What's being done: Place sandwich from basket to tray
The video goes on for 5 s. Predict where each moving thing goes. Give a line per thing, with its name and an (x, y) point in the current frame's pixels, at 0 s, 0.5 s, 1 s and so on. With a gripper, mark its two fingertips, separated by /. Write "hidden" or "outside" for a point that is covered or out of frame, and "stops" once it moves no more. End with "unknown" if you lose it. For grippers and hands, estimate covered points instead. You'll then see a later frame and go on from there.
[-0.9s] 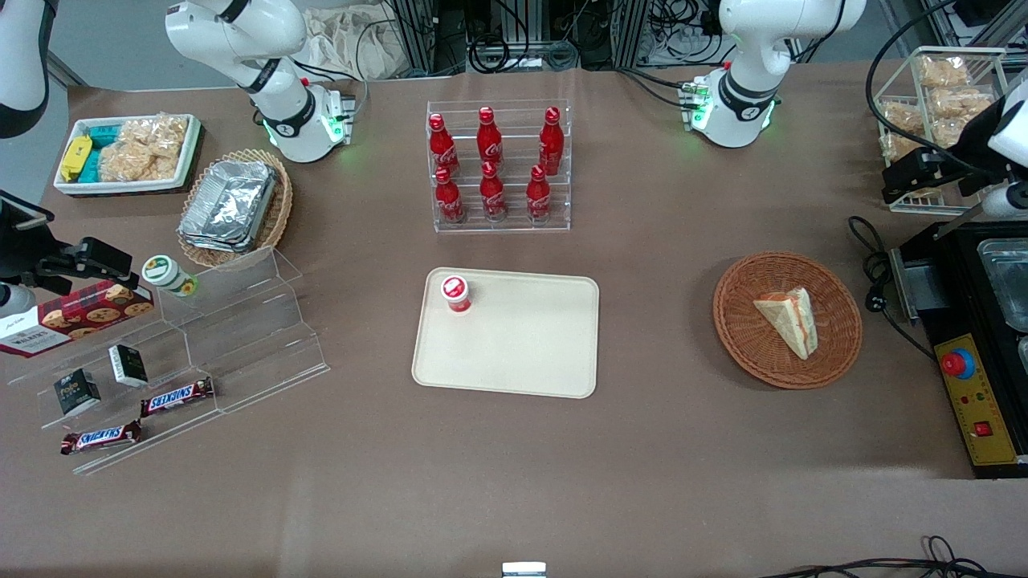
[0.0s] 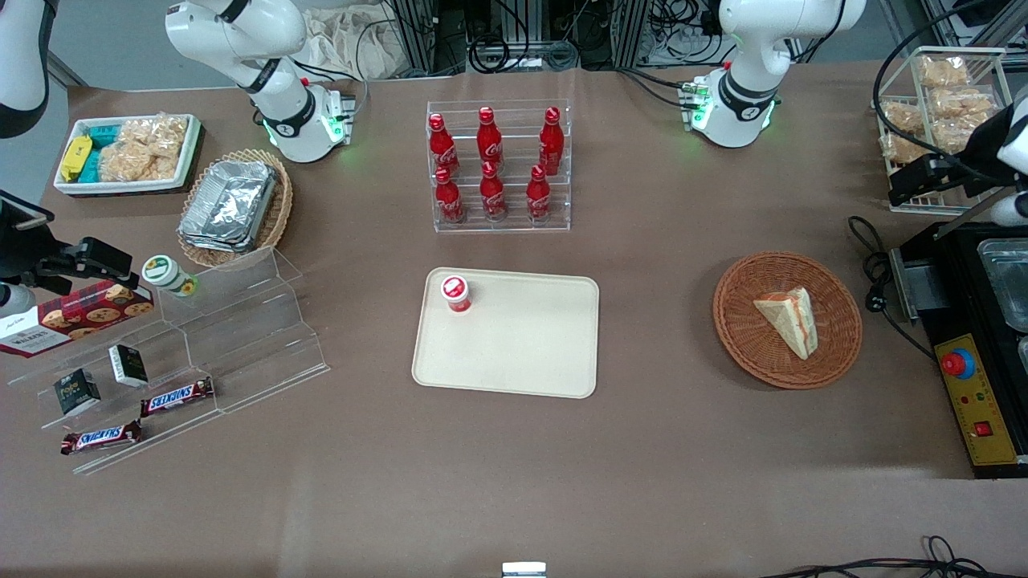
wrapped triangular sandwich: (789, 320) (789, 320) (789, 320) (789, 320) (789, 320) (789, 320) (796, 304) (804, 286) (782, 270) (679, 272) (601, 310)
gripper: (895, 210)/(962, 202) (863, 271)/(921, 259) (836, 314)/(884, 294) (800, 327)/(841, 307) (781, 333)/(817, 312) (779, 329)/(803, 315) (794, 332)/(808, 324) (827, 311)/(845, 303) (764, 268)/(786, 261) (656, 250)/(678, 246) (577, 296)/(598, 293)

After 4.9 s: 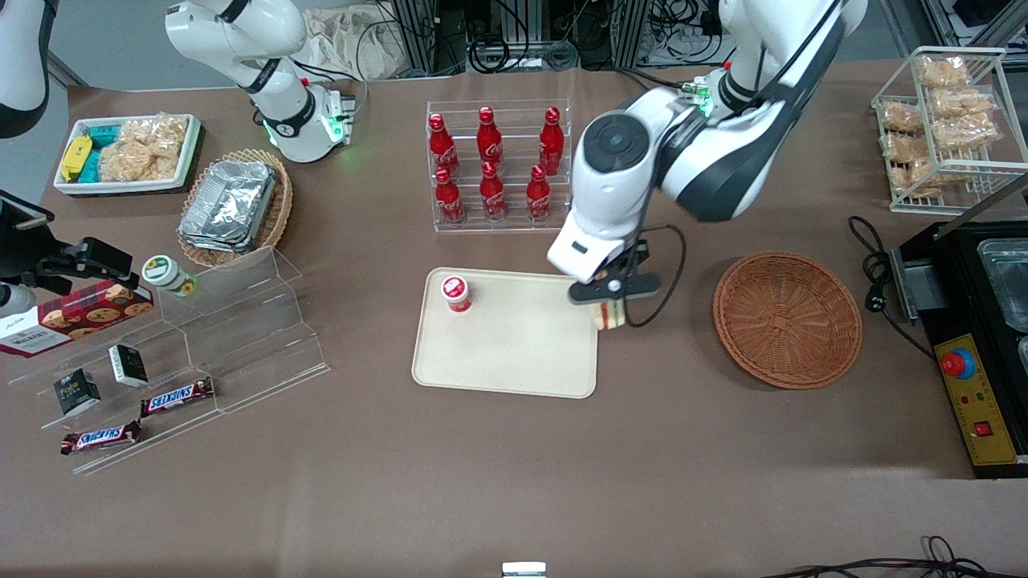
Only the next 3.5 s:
wrapped triangular sandwich: (607, 305) (580, 329) (574, 326) stops
gripper: (588, 286)/(609, 283) (568, 319)/(587, 317) (562, 323)/(581, 322) (549, 330)/(582, 328) (551, 339)/(598, 329) (613, 330)/(665, 310) (709, 298)/(767, 282) (820, 252)/(883, 242)

